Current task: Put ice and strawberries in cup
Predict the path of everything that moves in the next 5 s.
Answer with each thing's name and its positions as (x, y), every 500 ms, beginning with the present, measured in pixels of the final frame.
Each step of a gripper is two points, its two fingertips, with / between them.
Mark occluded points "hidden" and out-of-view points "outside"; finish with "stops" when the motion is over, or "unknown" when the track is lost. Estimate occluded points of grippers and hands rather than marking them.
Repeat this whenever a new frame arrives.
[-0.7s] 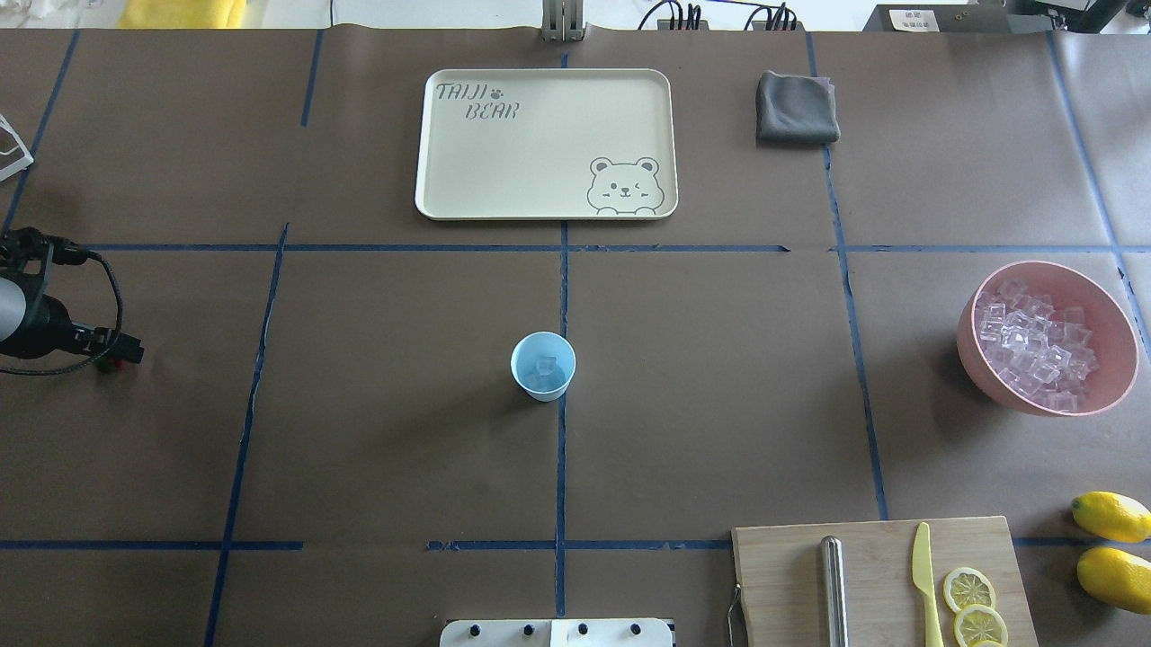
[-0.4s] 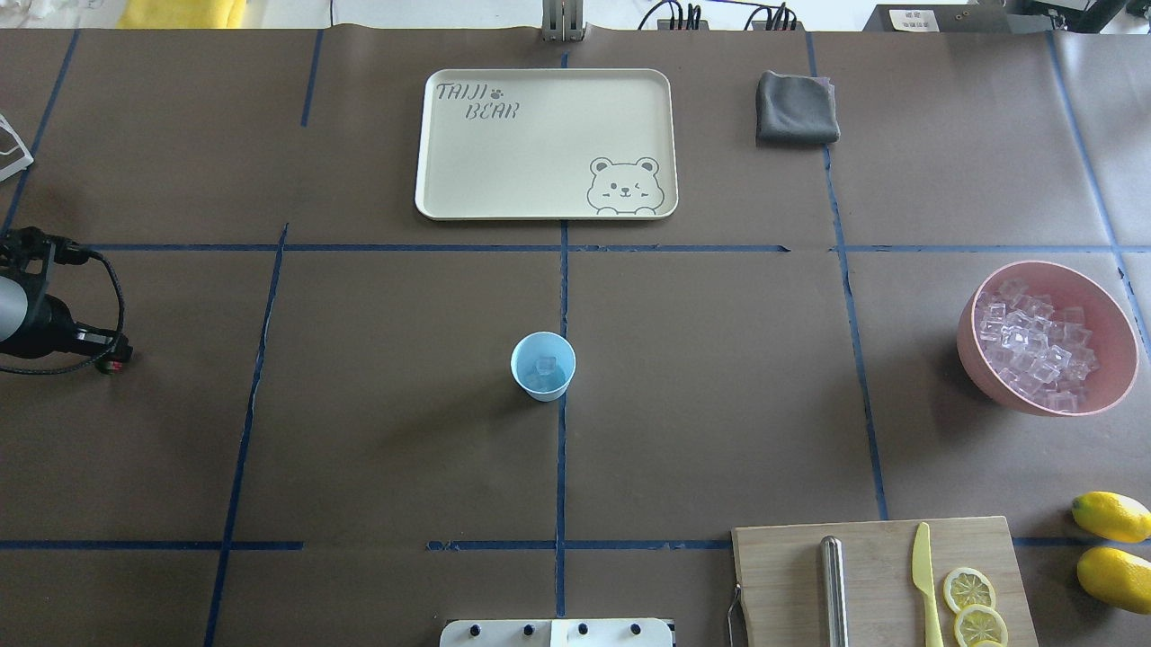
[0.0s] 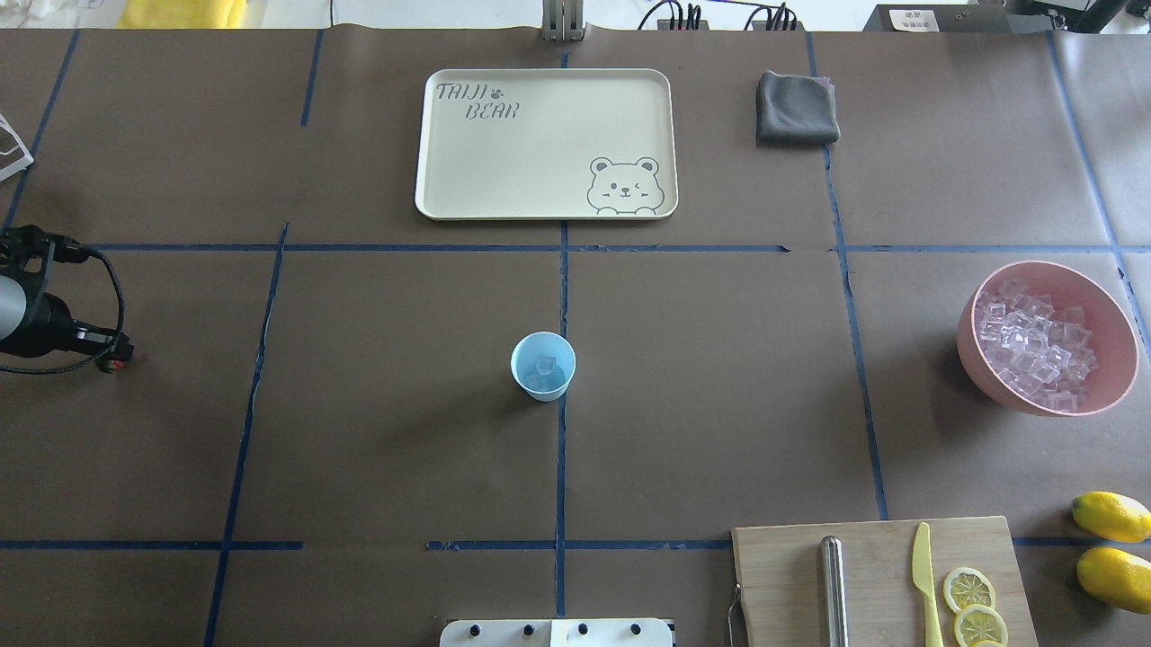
red strawberry: (112, 363) (100, 341) (85, 320) (164, 317) (290, 326) hidden hidden hidden (547, 377) stops
robot's left gripper: (112, 356)/(132, 359) (109, 334)/(129, 337) (80, 311)/(105, 317) (153, 299)/(181, 304) (327, 327)/(355, 329) (438, 333)/(464, 333) (502, 343)/(526, 343) (521, 353)/(545, 352) (507, 350)/(576, 347) (494, 346)/(571, 346) (371, 305)/(451, 319)

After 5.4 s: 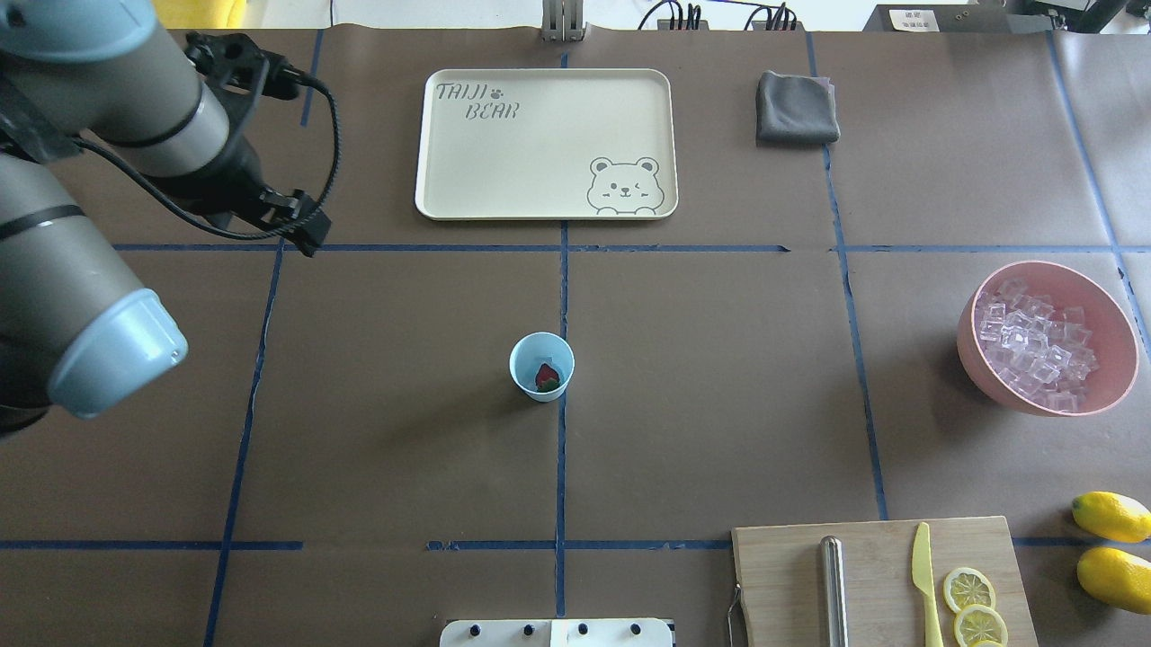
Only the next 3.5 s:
robot's left gripper: (236, 240)/(316, 263) (16, 159)/(96, 194) outside outside outside stops

